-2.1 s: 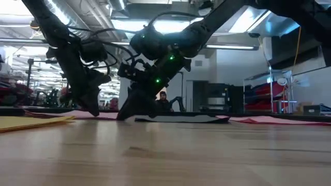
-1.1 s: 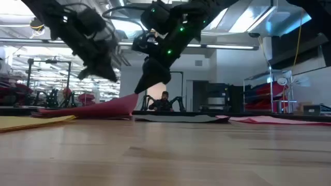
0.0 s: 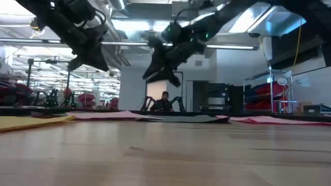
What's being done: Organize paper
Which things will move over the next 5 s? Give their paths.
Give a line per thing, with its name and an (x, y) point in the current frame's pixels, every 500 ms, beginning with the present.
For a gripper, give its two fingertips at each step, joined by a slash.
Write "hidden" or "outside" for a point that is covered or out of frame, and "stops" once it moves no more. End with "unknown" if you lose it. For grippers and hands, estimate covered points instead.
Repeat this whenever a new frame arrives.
stack of black paper: (181, 119) (181, 119) (181, 119) (178, 119) (173, 119) (175, 119) (179, 119) (178, 118) (186, 119) stops
left gripper: (69, 71)/(108, 71) (65, 72)/(104, 74) (60, 73)/(98, 79) (60, 73)/(98, 79) (60, 73)/(98, 79) (58, 74)/(96, 80) (57, 74)/(94, 82) (57, 74)/(94, 82) (65, 85)/(95, 101) (73, 98)/(100, 115) (74, 100)/(101, 118)
right gripper: (143, 79)/(179, 86) (147, 95)/(186, 95) (154, 112)/(197, 100) (160, 116)/(201, 106) (160, 119)/(200, 109) (170, 120)/(206, 107) (183, 121)/(213, 104) (183, 121)/(214, 100) (168, 90)/(200, 74) (151, 82)/(176, 65) (131, 106)/(163, 97)

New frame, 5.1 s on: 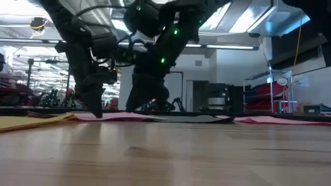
pink paper sheet: (113, 116) (110, 115) (104, 112) (118, 101) (132, 89) (155, 87) (177, 85) (211, 90) (249, 97) (267, 100) (274, 102)
black paper sheet: hidden hidden hidden hidden (108, 98) (111, 106) (114, 113) stops
stack of mixed-color paper: (87, 118) (86, 117) (86, 117) (92, 117) (98, 116) (103, 117) (107, 118) stops
left gripper: (74, 100)/(101, 118) (74, 100)/(100, 117) (74, 94)/(100, 109) (72, 67)/(103, 75) (70, 40)/(105, 40) (68, 42)/(103, 43) (66, 44)/(101, 46) (65, 44)/(100, 47) (65, 44)/(100, 47) (65, 44)/(100, 47) (66, 46)/(102, 51)
right gripper: (127, 112)/(161, 106) (127, 119)/(156, 116) (133, 115)/(157, 116) (148, 91)/(161, 91) (163, 66)/(165, 66) (174, 64)/(176, 64) (184, 62)/(186, 62) (214, 70)/(217, 70) (250, 79)/(253, 79) (271, 83)/(274, 83) (280, 86)/(282, 86)

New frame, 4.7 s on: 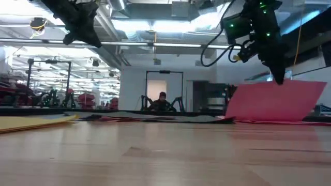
pink paper sheet: (274, 101) (274, 102) (274, 102) (276, 102) (275, 108) (274, 116) (274, 119) stops
black paper sheet: (115, 115) (115, 115) (115, 115) (115, 115) (115, 115) (115, 115) (115, 115) (115, 115) (113, 115) (109, 115) (106, 115)
stack of mixed-color paper: (108, 118) (108, 118) (108, 118) (108, 118) (108, 118) (108, 118) (108, 118) (108, 118) (105, 118) (101, 118) (98, 118)
left gripper: (65, 44)/(100, 48) (67, 48)/(102, 53) (68, 49)/(103, 54) (68, 49)/(103, 54) (70, 50)/(104, 55) (74, 52)/(106, 57) (85, 70)/(107, 74) (102, 100)/(107, 101) (94, 114)/(97, 114) (79, 113)/(83, 113) (85, 97)/(88, 97)
right gripper: (279, 85)/(282, 85) (280, 87)/(282, 87) (279, 88)/(282, 88) (285, 87)/(288, 87) (282, 87)/(285, 86) (276, 86)/(280, 86) (262, 87)/(266, 87) (243, 89)/(246, 89) (239, 89)/(241, 89) stops

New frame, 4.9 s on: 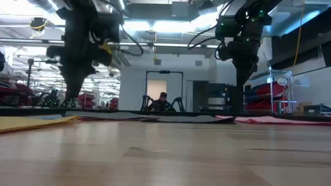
black paper sheet: (106, 115) (106, 115) (92, 115) (86, 115) (86, 115) (84, 115) (82, 115) stops
stack of mixed-color paper: (98, 118) (98, 118) (87, 117) (82, 117) (81, 117) (78, 117) (74, 117) stops
left gripper: (70, 98)/(74, 98) (142, 94)/(144, 94) (119, 116)/(122, 115) (115, 107)/(118, 106) (112, 117)/(115, 116) (108, 114)/(111, 114) (105, 108)/(108, 108) (87, 82)/(90, 81) (59, 51)/(84, 50) (45, 52)/(74, 50) (36, 60)/(62, 59)
right gripper: (237, 88)/(240, 88) (233, 87)/(235, 87) (233, 87)/(235, 87) (233, 87)/(235, 87) (229, 88)/(232, 87) (228, 87)/(230, 87) (226, 86)/(229, 86) (213, 77)/(216, 76) (183, 56)/(208, 55) (157, 71)/(188, 69) (133, 96)/(164, 92)

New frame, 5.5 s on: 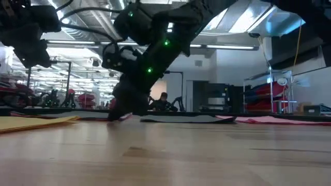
right gripper: (109, 120)/(141, 115) (106, 120)/(126, 117) (104, 120)/(112, 120) (103, 120)/(106, 121) (96, 96)/(99, 97) (104, 120)/(108, 121) (98, 120)/(102, 121) (98, 120)/(101, 121) (97, 117)/(101, 118) (97, 107)/(100, 108) (100, 114)/(104, 116)

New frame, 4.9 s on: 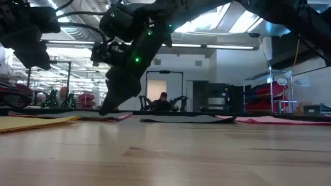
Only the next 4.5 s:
black paper sheet: (80, 115) (79, 115) (79, 115) (79, 115) (79, 115) (79, 115) (79, 115) (87, 105) (129, 102) (162, 100)
left gripper: (27, 68)/(49, 70) (27, 68)/(49, 70) (26, 69)/(48, 71) (25, 69)/(46, 73) (24, 70)/(44, 75) (23, 70)/(43, 76) (23, 70)/(43, 76) (33, 63)/(58, 54) (37, 60)/(65, 46) (37, 60)/(65, 47)
right gripper: (100, 114)/(103, 115) (102, 117)/(105, 118) (104, 120)/(107, 121) (102, 120)/(107, 121) (99, 119)/(106, 120) (97, 120)/(104, 121) (101, 119)/(106, 120) (118, 91)/(122, 91) (154, 78)/(157, 78) (180, 74)/(182, 74)

